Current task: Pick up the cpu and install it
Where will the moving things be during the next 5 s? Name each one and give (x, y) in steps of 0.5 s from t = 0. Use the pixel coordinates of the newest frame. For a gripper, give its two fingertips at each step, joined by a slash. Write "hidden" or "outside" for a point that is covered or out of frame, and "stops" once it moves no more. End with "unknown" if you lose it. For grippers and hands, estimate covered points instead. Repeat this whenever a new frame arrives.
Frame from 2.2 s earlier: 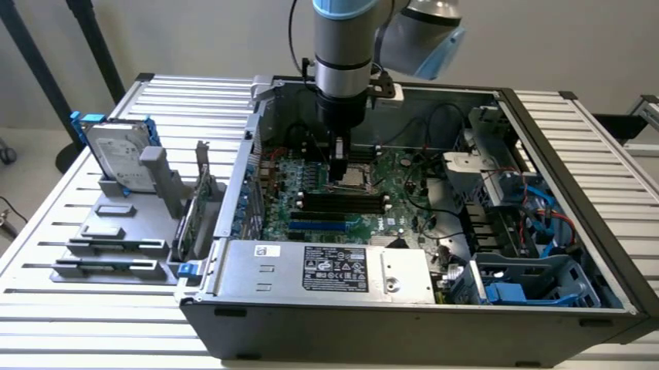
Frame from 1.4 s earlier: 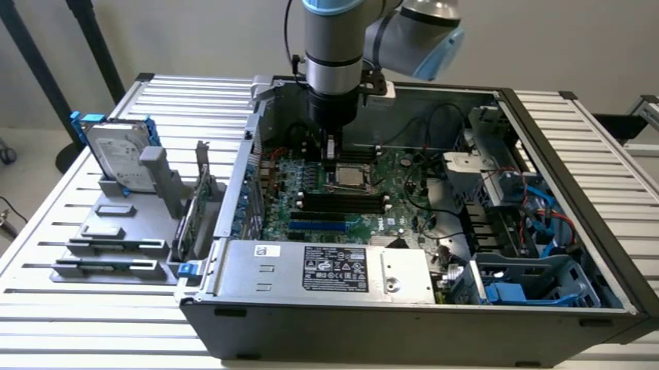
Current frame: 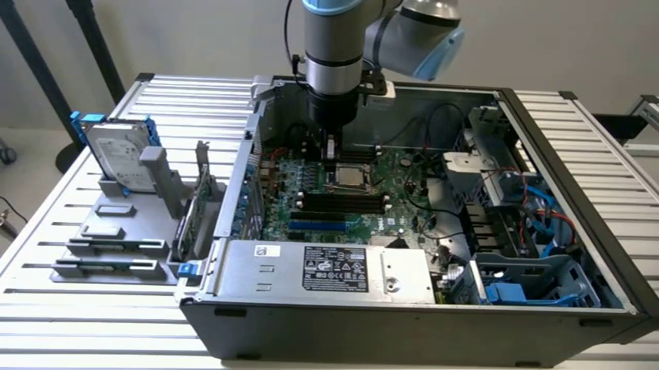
gripper: (330, 170)/(330, 169) (331, 170)/(331, 169) (341, 169)/(341, 168) (354, 165)/(354, 165) (367, 159)/(367, 159) (380, 152)/(380, 152) (393, 150)/(393, 150) (405, 150)/(405, 150) (406, 154)/(406, 153) (405, 158)/(405, 158) (401, 159)/(401, 159)

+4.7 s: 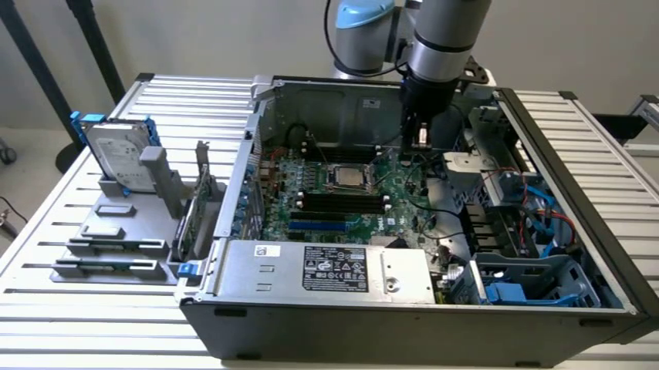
metal CPU socket locking lever: (384, 176) (380, 171) (375, 168) (368, 165) (363, 166) (359, 167) (356, 168) (354, 170) (352, 171) (351, 175) (350, 178)
gripper: (404, 159)/(404, 158) (397, 159)/(397, 158) (386, 158)/(386, 158) (375, 157)/(375, 157) (365, 157)/(365, 157) (354, 157)/(354, 157) (344, 157)/(344, 156) (337, 157)/(337, 157) (335, 161)/(335, 160) (332, 164)/(332, 164) (331, 167)/(331, 167)

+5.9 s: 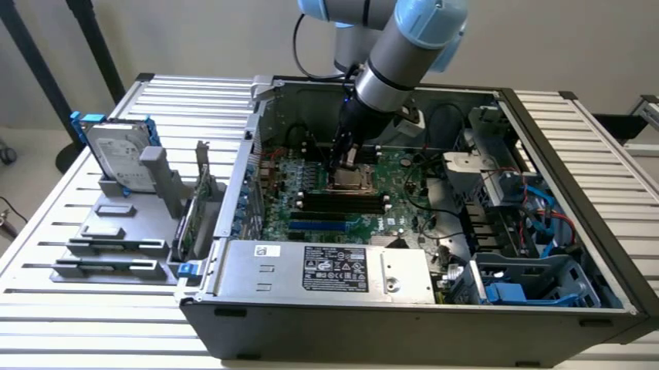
gripper: (329, 171)/(329, 170) (329, 173)/(329, 173) (329, 174)/(329, 174) (328, 174)/(328, 174) (326, 171)/(326, 171) (322, 171)/(322, 170) (317, 170)/(317, 170) stops

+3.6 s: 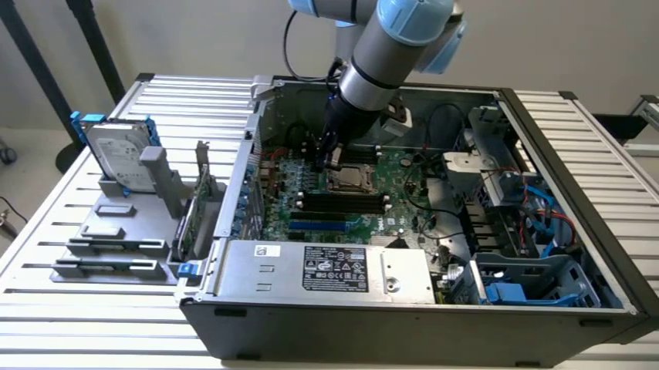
gripper: (316, 170)/(316, 169) (316, 170)/(316, 169) (316, 170)/(316, 169) (314, 170)/(314, 169) (309, 169)/(309, 169) (307, 168)/(307, 168) (307, 166)/(307, 166) (307, 165)/(307, 165) (308, 164)/(308, 164) (309, 162)/(309, 162) (308, 157)/(308, 156)

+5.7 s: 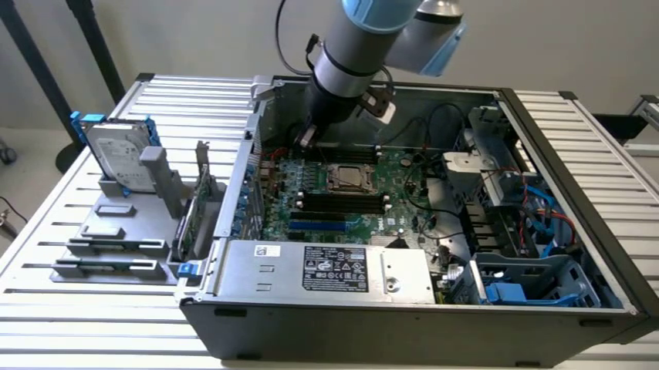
gripper: (306, 149)/(307, 149) (308, 146)/(308, 146) (309, 144)/(309, 144) (308, 143)/(308, 143) (305, 141)/(305, 141) (303, 139)/(303, 139) (304, 137)/(304, 137) (306, 136)/(306, 136) (307, 136)/(308, 136) (310, 135)/(310, 135) (313, 135)/(313, 135)

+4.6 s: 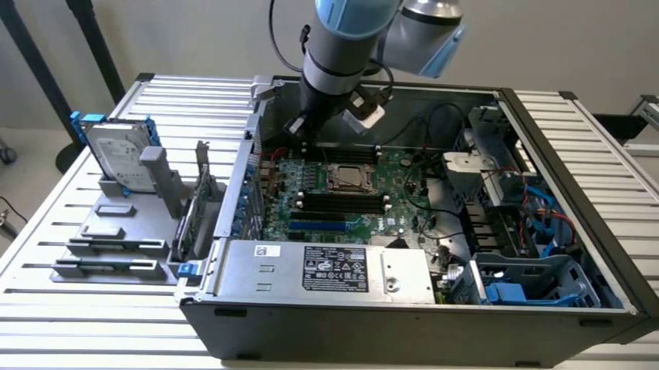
metal CPU socket locking lever: (322, 149) (325, 148) (327, 148) (329, 147) (334, 149) (339, 151) stops
gripper: (311, 135)/(311, 135) (314, 135)/(314, 135) (318, 136)/(318, 136) (323, 137)/(323, 136) (328, 137)/(328, 137) (332, 138)/(332, 138) (336, 141)/(336, 141) (337, 145)/(338, 145) (334, 148)/(335, 148) stops

